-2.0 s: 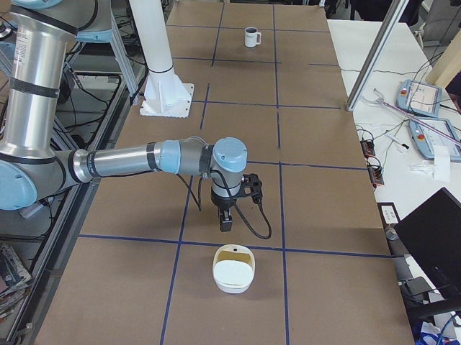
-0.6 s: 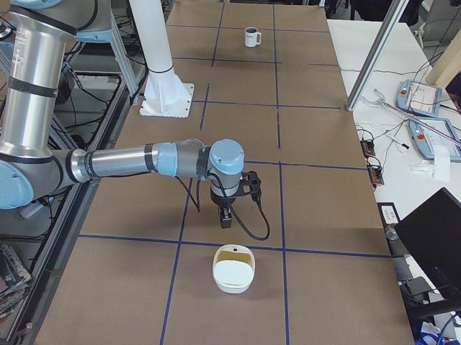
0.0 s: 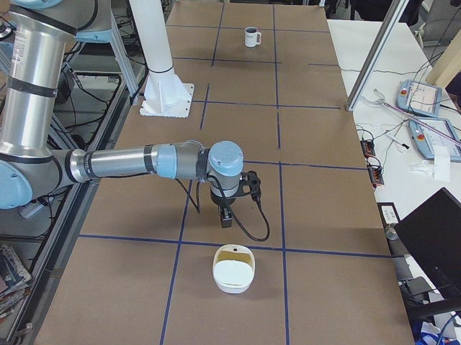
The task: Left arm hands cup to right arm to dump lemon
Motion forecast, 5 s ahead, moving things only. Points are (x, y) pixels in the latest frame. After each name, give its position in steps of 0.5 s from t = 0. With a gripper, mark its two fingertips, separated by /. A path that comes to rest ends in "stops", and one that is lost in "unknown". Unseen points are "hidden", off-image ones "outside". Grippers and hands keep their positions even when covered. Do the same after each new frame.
white mug: (252, 37) (252, 37) (252, 37) (258, 40) (266, 43) (269, 52) (268, 67) (263, 73) (258, 76) (254, 77) (253, 77)
robot's left gripper: outside/(249, 2) (253, 14)/(251, 19) (252, 27)/(250, 32) (249, 36)/(249, 37) (259, 39)/(259, 39) (268, 50)/(268, 50) (262, 63)/(262, 64) (259, 72)/(260, 72) (251, 73)/(252, 74) (247, 73)/(248, 73) (247, 73)/(247, 73)
robot's right gripper: (221, 198)/(225, 222) (231, 190)/(236, 213) (236, 177)/(244, 198) (247, 154)/(258, 172) (260, 116)/(269, 131) (258, 91)/(266, 104) (252, 77)/(259, 88) (246, 74)/(252, 83) stops

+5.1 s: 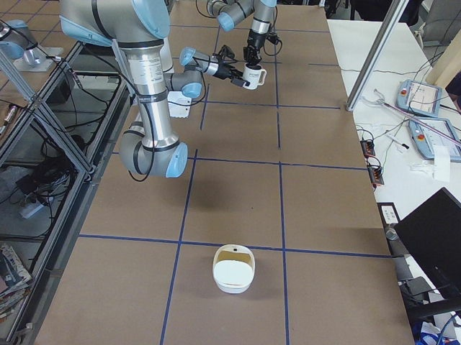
white mug: (253, 77) (251, 77) (250, 76) (249, 78) (248, 86) (248, 98) (247, 110) (243, 134) (238, 163) (229, 198) (224, 222)
robot's left gripper: (246, 73)/(247, 73) (245, 72)/(245, 72) (243, 72)/(244, 73) (240, 72)/(241, 73) (242, 59)/(248, 64) (248, 51)/(256, 56) stops
robot's right gripper: (243, 76)/(249, 85) (245, 76)/(251, 85) (245, 77)/(251, 85) (246, 81)/(251, 88) (245, 83)/(250, 91) (244, 93)/(248, 102) (248, 109)/(248, 123) (243, 137)/(244, 154) (240, 154)/(240, 173) (233, 182)/(232, 202) (226, 207)/(221, 223)

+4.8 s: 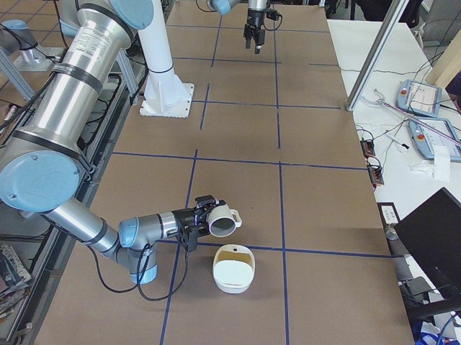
white mug: (223, 221) (228, 225) (236, 229) (242, 229) (249, 224) (266, 210) (283, 195) (304, 171) (292, 146) (276, 120) (259, 94)
robot's right gripper: (226, 203)/(223, 221) (232, 212)/(225, 223) (246, 219)/(237, 220) (255, 223)/(245, 215) (255, 221)/(245, 210) (271, 205)/(259, 202) (296, 187)/(282, 187) (313, 159)/(301, 167) (301, 126)/(297, 144) (278, 111)/(280, 125) (259, 93)/(261, 101)

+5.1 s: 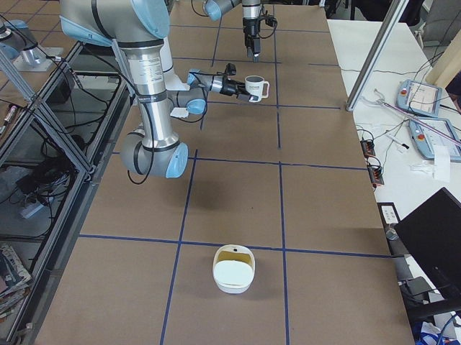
white mug: (256, 88) (252, 83) (248, 79) (247, 78) (246, 76) (247, 76) (252, 65) (254, 56) (254, 48) (254, 41) (254, 40)
robot's left gripper: (249, 58)/(255, 64) (241, 64)/(245, 70) (241, 67)/(244, 72) (241, 69)/(244, 73) (243, 72)/(243, 72) (245, 71)/(245, 71) (249, 63)/(249, 63) (251, 48)/(251, 49) (249, 38)/(249, 38) (255, 36)/(254, 36) (255, 32)/(255, 32)
robot's right gripper: (256, 92)/(258, 99) (251, 89)/(254, 95) (249, 82)/(251, 88) (246, 79)/(249, 85) (246, 80)/(249, 86) (241, 83)/(244, 90) (240, 88)/(243, 94) (249, 91)/(253, 98) (262, 99)/(267, 108) (272, 110)/(278, 122) (272, 117)/(279, 128)

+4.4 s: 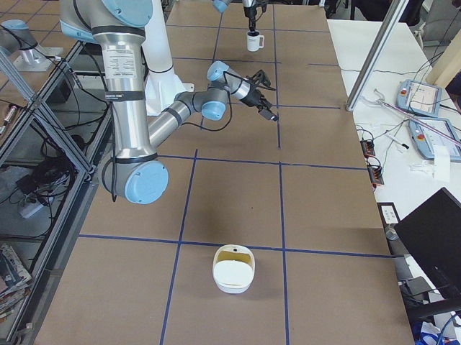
robot's left gripper: (254, 36)/(254, 36) (255, 32)/(255, 33) (255, 29)/(255, 31) (259, 9)/(258, 14) outside outside outside outside stops
robot's right gripper: (271, 108)/(277, 119) (272, 116)/(279, 128) (271, 119)/(278, 132) (267, 139)/(272, 156) (240, 174)/(243, 196) (226, 186)/(230, 210) (220, 193)/(222, 217) (213, 200)/(214, 224) stops

